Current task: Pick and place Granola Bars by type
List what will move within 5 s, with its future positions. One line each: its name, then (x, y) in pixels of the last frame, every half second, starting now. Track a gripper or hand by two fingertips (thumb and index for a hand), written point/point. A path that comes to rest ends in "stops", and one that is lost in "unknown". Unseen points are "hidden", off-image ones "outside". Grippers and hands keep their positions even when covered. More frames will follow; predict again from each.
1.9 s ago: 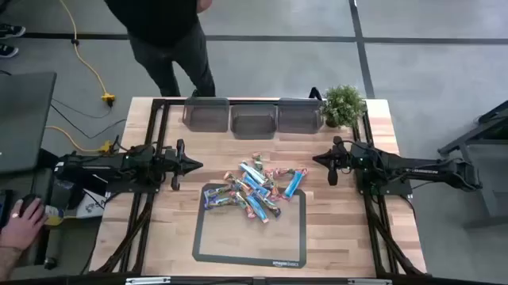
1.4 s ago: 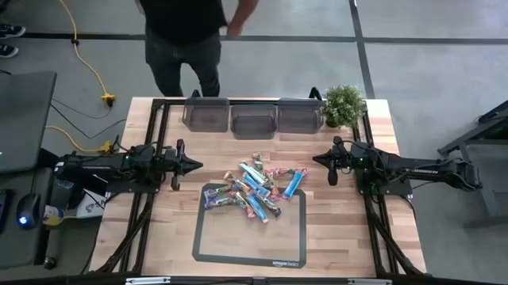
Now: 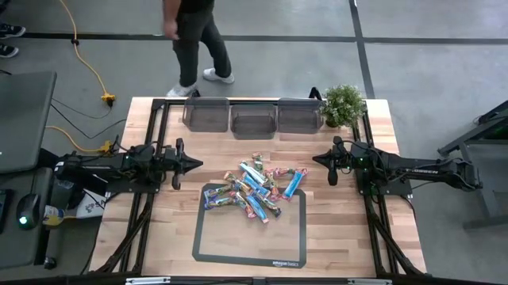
bystander's hand: (177, 36)/(172, 40) (135, 38)/(133, 44) (133, 32)/(130, 38) (135, 24)/(131, 29) (133, 15)/(129, 20) (131, 10)/(127, 15) (134, 17)/(129, 23) (136, 25)/(131, 30) (125, 29)/(120, 35) (120, 29)/(116, 34) (126, 28)/(121, 33)
robot's right gripper: (312, 159)/(312, 159) (312, 159)/(312, 159) (312, 158)/(312, 158) (312, 154)/(312, 154) (312, 147)/(312, 147) (313, 135)/(314, 131) (306, 150)/(304, 139) (301, 169)/(295, 161) (297, 191)/(290, 183) stops

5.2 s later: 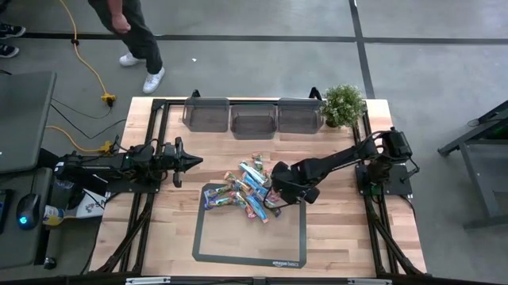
blue granola bar: hidden hidden hidden hidden hidden (270, 206) (240, 196) (232, 177) (227, 113) (258, 104) (289, 95)
bystander's hand: (129, 28)/(125, 33) (130, 23)/(126, 29) (131, 19)/(127, 24) (133, 15)/(128, 19) (106, 11)/(102, 16) (79, 8)/(77, 13) (74, 9)/(70, 14) (88, 25)/(86, 30) (94, 31)/(90, 38) outside outside
robot's right gripper: (293, 188)/(286, 183) (298, 188)/(291, 182) (298, 190)/(293, 185) (297, 190)/(294, 186) (289, 196)/(287, 192) (270, 211)/(269, 207) (238, 201)/(236, 197) (227, 181)/(224, 177) (224, 117)/(223, 113) (252, 92)/(254, 89) (289, 100)/(290, 97)

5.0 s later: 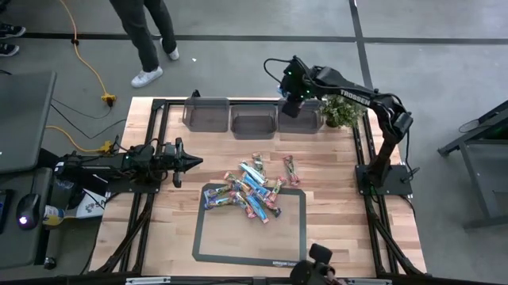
blue granola bar: (289, 95) hidden hidden (298, 124) (298, 127) (298, 127) hidden hidden (298, 127) stops
bystander's hand: outside outside outside outside outside outside outside outside (90, 12)/(87, 22) (85, 15)/(82, 22) (72, 27)/(69, 34)
robot's right gripper: (289, 100)/(290, 97) (299, 101)/(299, 98) (301, 120)/(301, 116) (301, 127)/(301, 123) (299, 125)/(301, 118) (289, 98)/(295, 93) (279, 128)/(285, 125) (297, 169)/(304, 164) (289, 171)/(297, 168) (284, 164)/(295, 159) (284, 168)/(295, 163)

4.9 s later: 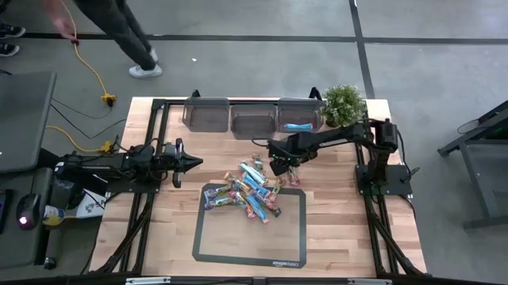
pink granola bar: (291, 170) (291, 170) (291, 170) (290, 170) (290, 170) (278, 172) (262, 172) (244, 151) (255, 114) (277, 93) (301, 70)
bystander's hand: (75, 32)/(71, 39) (61, 9)/(57, 17) outside outside outside outside outside outside outside outside outside
robot's right gripper: (284, 167)/(295, 162) (284, 170)/(295, 165) (285, 169)/(293, 166) (284, 168)/(290, 166) (284, 168)/(288, 167) (272, 168)/(275, 167) (252, 167)/(254, 166) (234, 144)/(235, 141) (250, 107)/(252, 104) (272, 84)/(275, 81) (290, 63)/(294, 60)

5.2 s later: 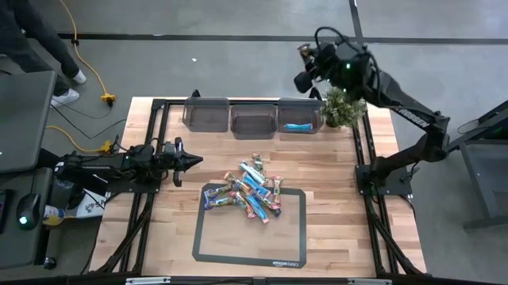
pink granola bar: (310, 61) (301, 70) (302, 89) (302, 95) (301, 102) (301, 109) (299, 115) (297, 117) stops
hand on the right: outside (340, 277)/(346, 269) (325, 271)/(332, 262) (321, 270)/(327, 262) (318, 270)/(322, 261) (314, 270)/(318, 262) (312, 271)/(316, 263) (314, 270)/(319, 260) (319, 271)/(325, 260) outside outside
robot's right gripper: (299, 54)/(303, 50) (293, 65)/(296, 62) (293, 91)/(294, 88) (290, 101)/(290, 98) (290, 109)/(290, 105) (293, 115)/(292, 112) (293, 118)/(293, 115) (294, 118)/(294, 113) (297, 111)/(298, 104) (286, 108)/(290, 102) (272, 126)/(275, 121)

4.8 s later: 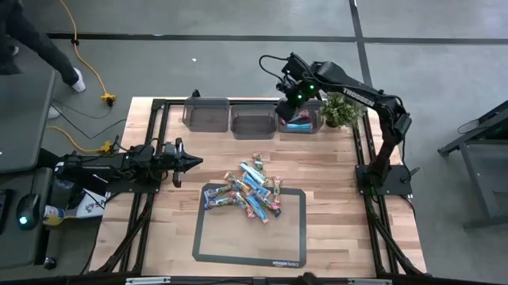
bystander's hand: outside outside outside outside outside outside outside (11, 13)/(9, 21) (22, 12)/(19, 20) (21, 14)/(18, 21) (9, 18)/(7, 25)
robot's right gripper: (277, 116)/(281, 111) (267, 144)/(269, 140) (270, 190)/(272, 184) (275, 202)/(280, 195) (278, 198)/(286, 196) (271, 191)/(279, 190) (266, 188)/(277, 186) (266, 192)/(277, 190) (239, 189)/(249, 187) (256, 183)/(268, 179) (270, 193)/(282, 190)

